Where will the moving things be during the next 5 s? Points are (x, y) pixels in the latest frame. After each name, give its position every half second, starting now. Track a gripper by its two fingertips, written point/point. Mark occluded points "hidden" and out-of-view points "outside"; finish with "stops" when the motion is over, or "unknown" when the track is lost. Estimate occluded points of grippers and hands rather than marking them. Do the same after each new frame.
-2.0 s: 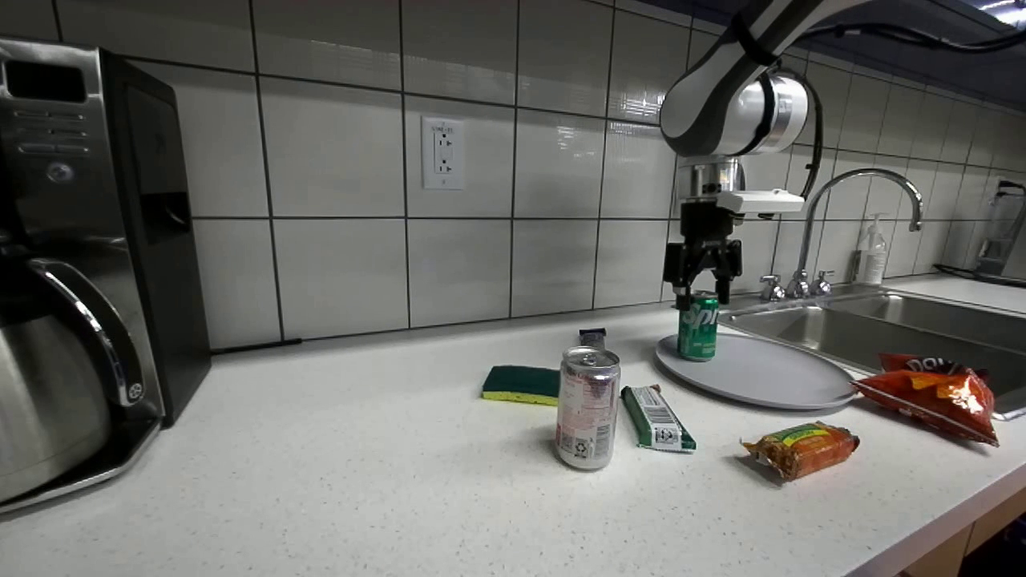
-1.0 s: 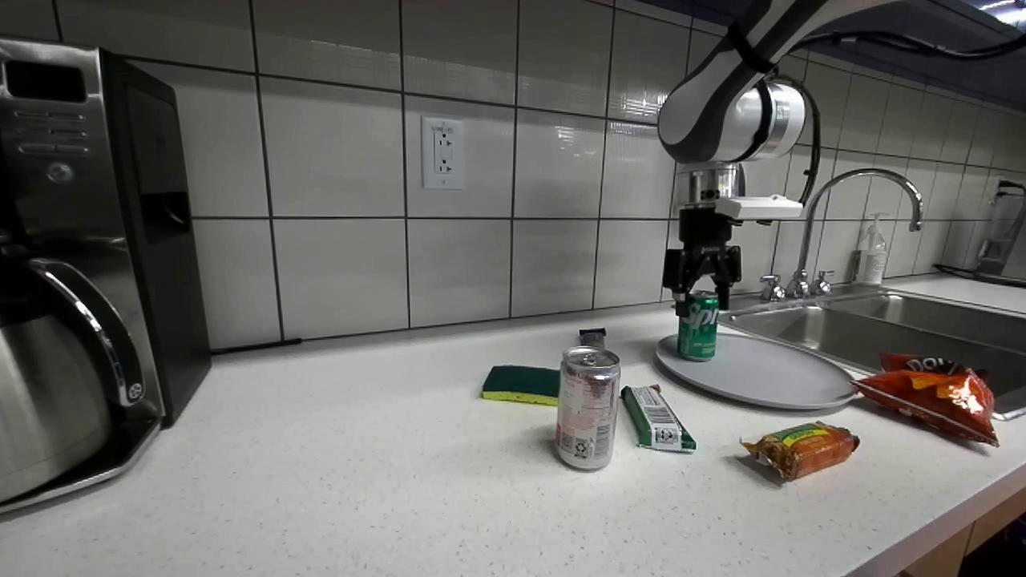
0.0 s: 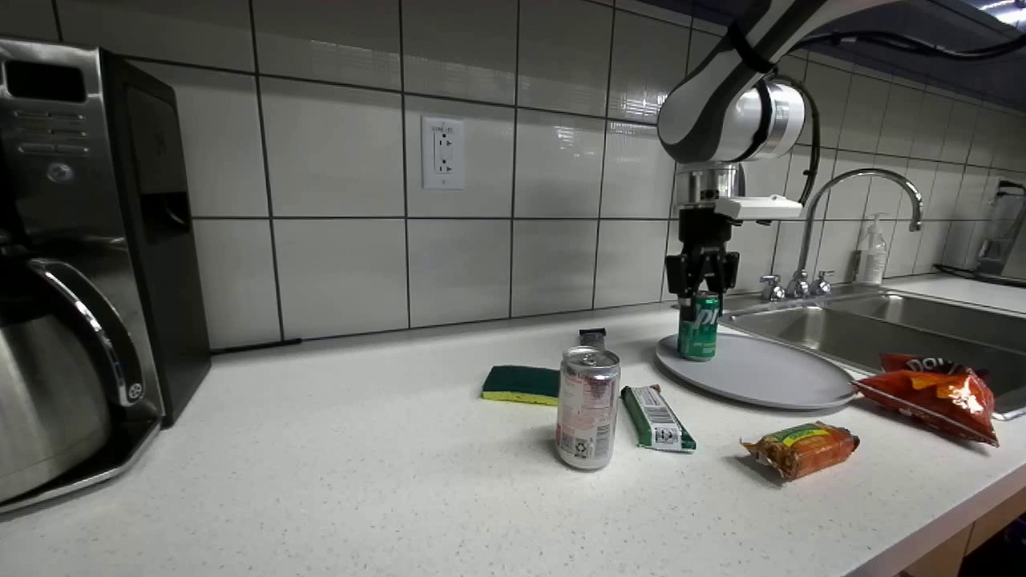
green Sprite can: (697, 325) (693, 319) (684, 310) (674, 301) (666, 297) (662, 303) (664, 308) (667, 310) stops
gripper: (713, 316)/(691, 322) (710, 309)/(687, 314) (699, 301)/(677, 305) (688, 291)/(666, 296) (680, 289)/(659, 293) (676, 296)/(655, 301) (678, 301)/(657, 305) (682, 302)/(661, 307) (685, 303)/(663, 308) (685, 303)/(664, 307) (691, 297)/(659, 303)

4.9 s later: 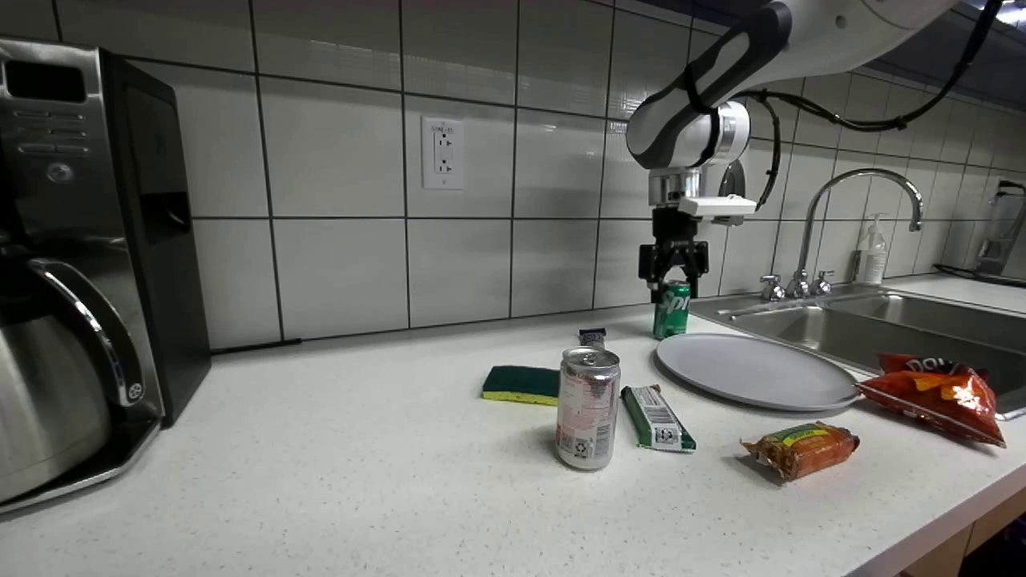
gripper: (690, 299)/(660, 304) (691, 296)/(659, 302) (694, 291)/(662, 296) (702, 287)/(668, 291) (692, 293)/(656, 294) (689, 295)/(654, 296) (690, 295)/(654, 296) (683, 303)/(648, 305) (661, 312)/(622, 316) (636, 319)/(594, 325) (626, 331)/(581, 338)

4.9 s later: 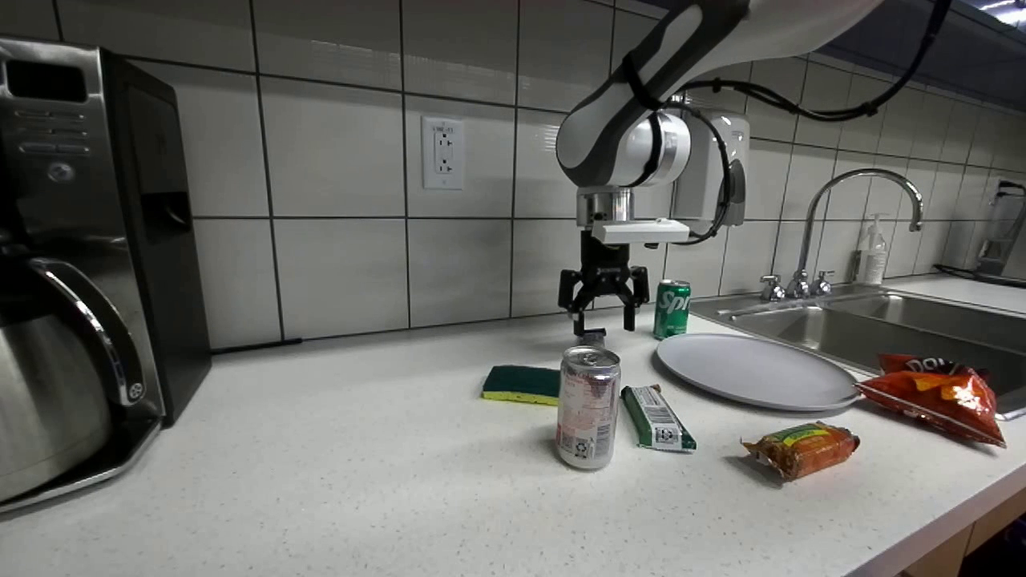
dark blue snack bar: (593, 349) (593, 349) (593, 349) (593, 349) (594, 350) (596, 350) (596, 344) (598, 328) (607, 325) (618, 330) (641, 329)
gripper: (627, 330)/(582, 337) (622, 340)/(576, 346) (622, 342)/(575, 348) (621, 341)/(575, 347) (614, 347)/(581, 351) (605, 350)/(590, 352) (603, 342)/(589, 344) (604, 326)/(589, 327) (615, 324)/(599, 325) (625, 330)/(609, 330) (648, 329)/(631, 329)

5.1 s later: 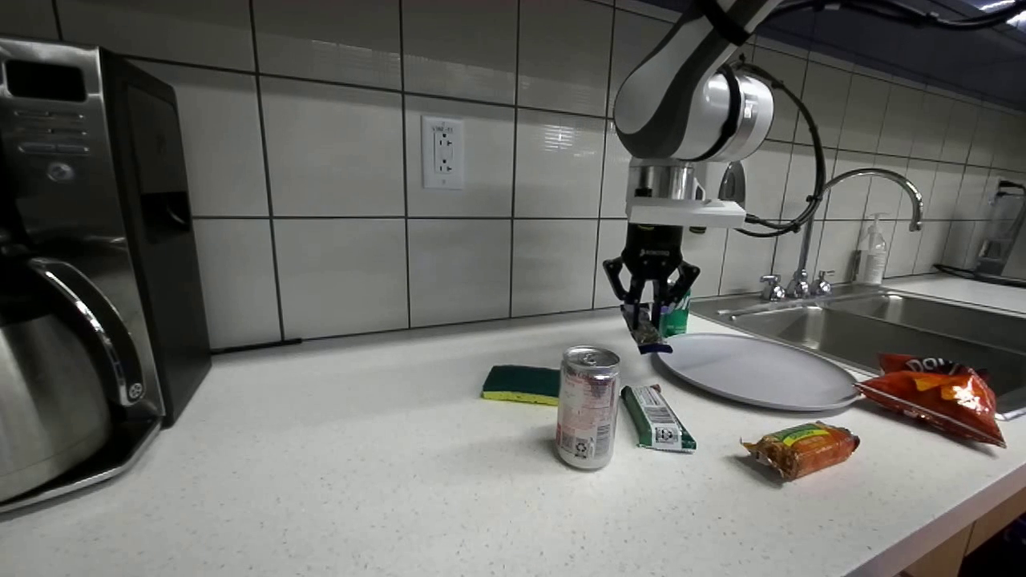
dark blue snack bar: (644, 329) (669, 335) (687, 341) (690, 349) (690, 356) stops
gripper: (652, 329)/(635, 329) (683, 338)/(665, 338) (696, 343)/(678, 343) (700, 353)/(681, 352) (702, 356)/(673, 355) (695, 339)/(636, 336) (673, 333)/(613, 329) (655, 349)/(593, 347) (653, 358)/(589, 357) (668, 366)/(601, 367) (688, 385)/(619, 388)

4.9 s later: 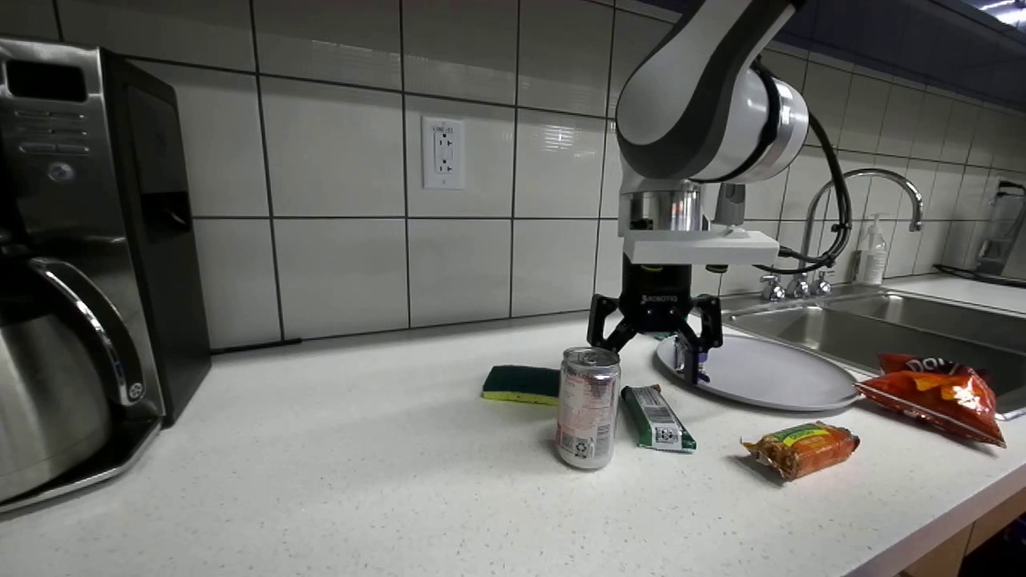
green and white snack bar: (657, 418) (657, 418) (657, 418) (657, 418) (657, 418) (664, 418) (661, 407) (660, 371) (683, 353) (708, 346) (729, 346)
gripper: (686, 382)/(617, 385) (696, 395)/(626, 400) (698, 401)/(628, 407) (700, 410)/(631, 417) (695, 405)/(627, 412) (677, 415)/(643, 419) (668, 404)/(639, 407) (668, 371)/(640, 372) (694, 353)/(665, 353) (721, 347)/(691, 346) (742, 347)/(711, 345)

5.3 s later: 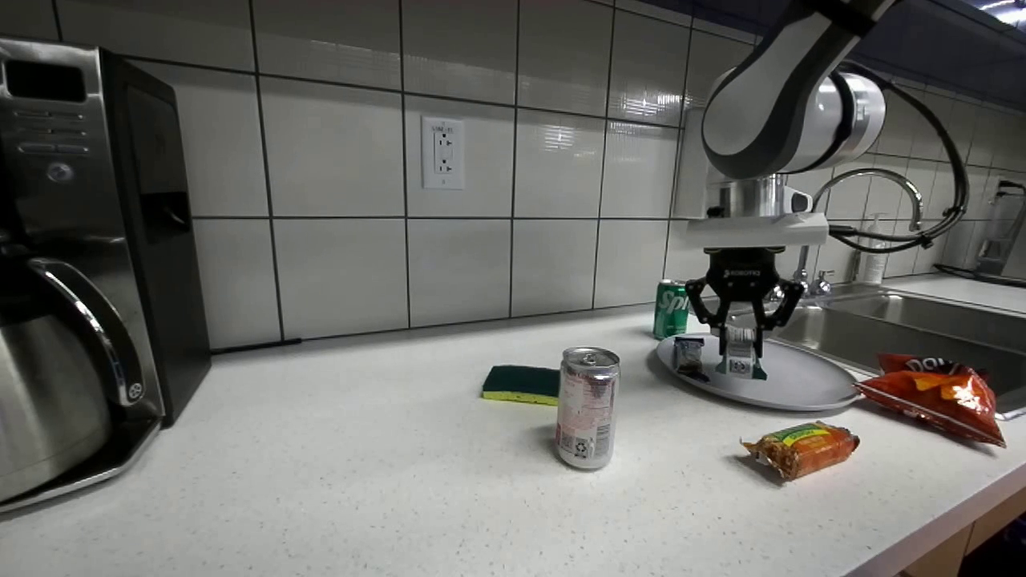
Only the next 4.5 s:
green and white snack bar: (741, 353) (748, 371) (742, 377) stops
gripper: (756, 355)/(725, 354) (767, 371)/(733, 370) (776, 357)/(706, 355) (746, 347)/(676, 345) (738, 345)/(668, 344) (739, 348)/(669, 347) (747, 355)/(672, 349) (766, 366)/(684, 357) (796, 384)/(706, 372) (833, 415)/(734, 398)

